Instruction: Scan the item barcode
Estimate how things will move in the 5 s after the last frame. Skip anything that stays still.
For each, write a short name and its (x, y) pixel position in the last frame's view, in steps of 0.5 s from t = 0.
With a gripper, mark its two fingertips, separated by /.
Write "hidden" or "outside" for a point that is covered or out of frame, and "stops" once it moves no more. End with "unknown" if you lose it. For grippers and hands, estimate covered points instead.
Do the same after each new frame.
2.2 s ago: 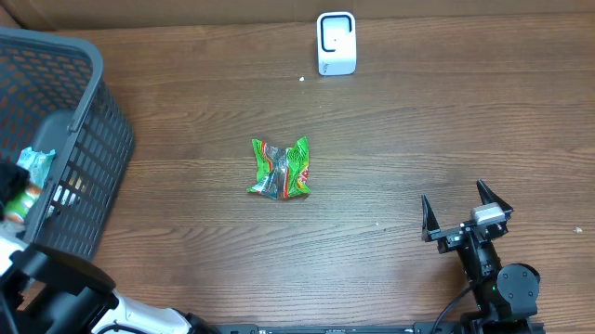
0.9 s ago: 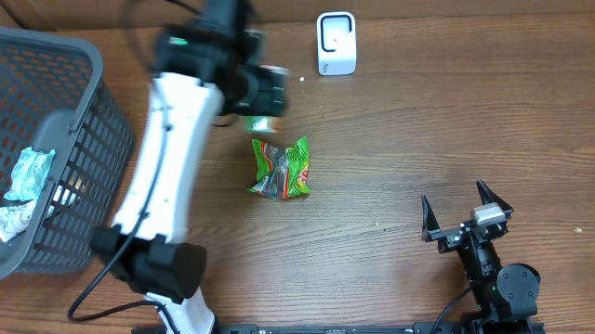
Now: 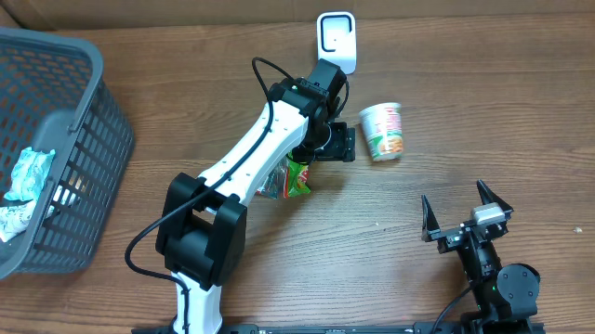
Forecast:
instant noodle cup: (382, 131) (368, 135) stops
white tube with gold cap: (26, 215) (26, 215) (26, 215) (26, 215) (27, 214) (27, 212) (25, 206) (31, 134) (139, 99) (255, 141) (261, 145)
teal packet: (30, 174) (30, 174) (30, 174) (32, 175) (33, 174) (35, 170) (41, 159) stops
robot's left gripper: (315, 156)/(348, 155) (249, 66)/(292, 60) (10, 146)/(42, 99) (27, 198)/(40, 152) (56, 214)/(65, 172) (67, 208)/(70, 193) (73, 196)/(74, 194) (29, 140)/(31, 138) (153, 66)/(160, 63) (225, 144)/(231, 144) (203, 116)/(245, 113)

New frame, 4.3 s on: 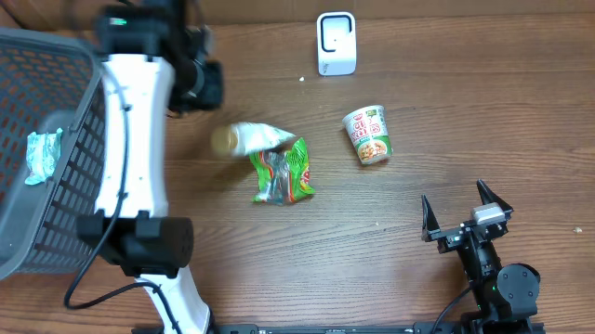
white tube with gold cap: (253, 139) (258, 143) (263, 147) stops
teal packet: (43, 155) (43, 155) (43, 155) (43, 155) (43, 155) (43, 155) (43, 155) (43, 155) (49, 155) (145, 148) (264, 140)
robot's left gripper: (211, 112)/(218, 111) (216, 151)/(244, 149) (131, 58)/(185, 44) outside/(12, 82) outside/(22, 107) (9, 148)/(55, 131) (24, 165)/(68, 150) (21, 158)/(65, 145) (52, 163)/(60, 159) (43, 108)/(53, 101) (250, 92)/(263, 91)

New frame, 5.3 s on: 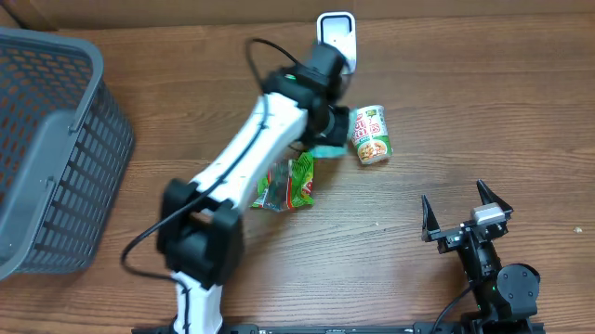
instant noodle cup: (368, 135) (380, 132) (387, 130) (382, 132) stops
teal packet: (335, 135) (345, 151) (352, 164) stops
robot's left gripper: (326, 137)/(340, 137) (340, 156)/(361, 154) (282, 97)/(318, 100) (103, 90)/(154, 87) outside/(37, 136) (14, 208)/(43, 182) (36, 196)/(63, 167) (49, 176)/(75, 150) outside/(17, 105) outside/(32, 99) outside/(32, 99)

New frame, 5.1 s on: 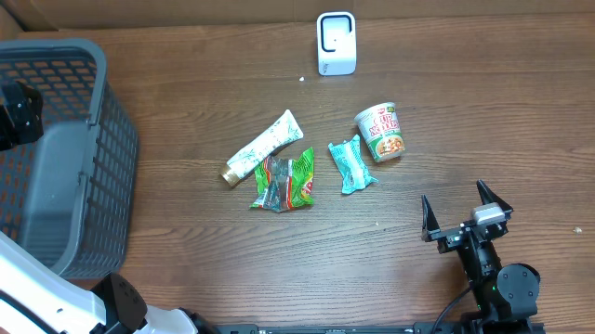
robot's right gripper: (423, 197)/(474, 182) (423, 196)/(474, 182) (431, 192)/(485, 180) (406, 207)/(452, 181) (396, 164)/(436, 138) (388, 104)/(428, 94) (372, 130)/(404, 121) (369, 131)/(390, 125) (372, 130)/(393, 127) (362, 139)/(389, 129) (363, 139)/(385, 132)

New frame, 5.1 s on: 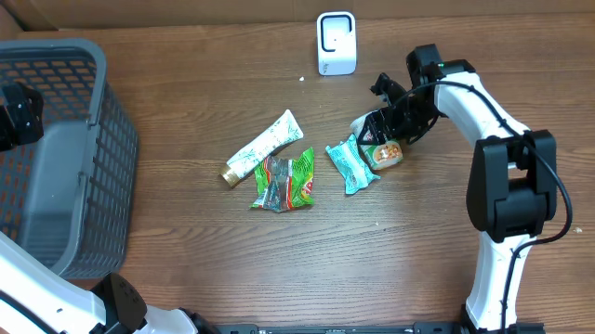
instant noodle cup: (377, 139) (394, 105) (405, 90) (377, 77) hidden (340, 22) (345, 23) (349, 25) (369, 41) (464, 102) (500, 129)
robot's right gripper: (362, 141)/(383, 136) (392, 95)/(398, 105) (411, 77)/(408, 91) (344, 74)/(372, 71) (331, 20)/(363, 3) (326, 23)/outside (336, 29)/(352, 2) (334, 29)/(352, 3) (341, 47)/(374, 34) (463, 86)/(493, 101) (488, 117)/(511, 140)

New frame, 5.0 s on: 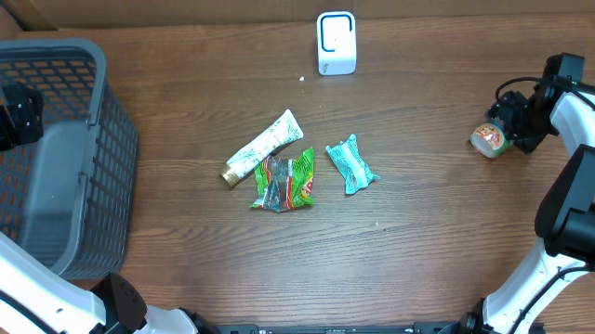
teal packet: (351, 165) (351, 165) (351, 165) (363, 160) (375, 154) (382, 152) (390, 150) (389, 153) (385, 156) (382, 159) (374, 166)
robot's right gripper: (488, 117)/(511, 140) (499, 99)/(533, 130) (383, 104)/(424, 103) (319, 164)/(335, 159) (339, 149)/(356, 149) (389, 98)/(424, 89) (395, 134)/(419, 122) (395, 145)/(403, 143) (384, 131)/(413, 133) (386, 144)/(395, 135) (386, 148)/(391, 148)

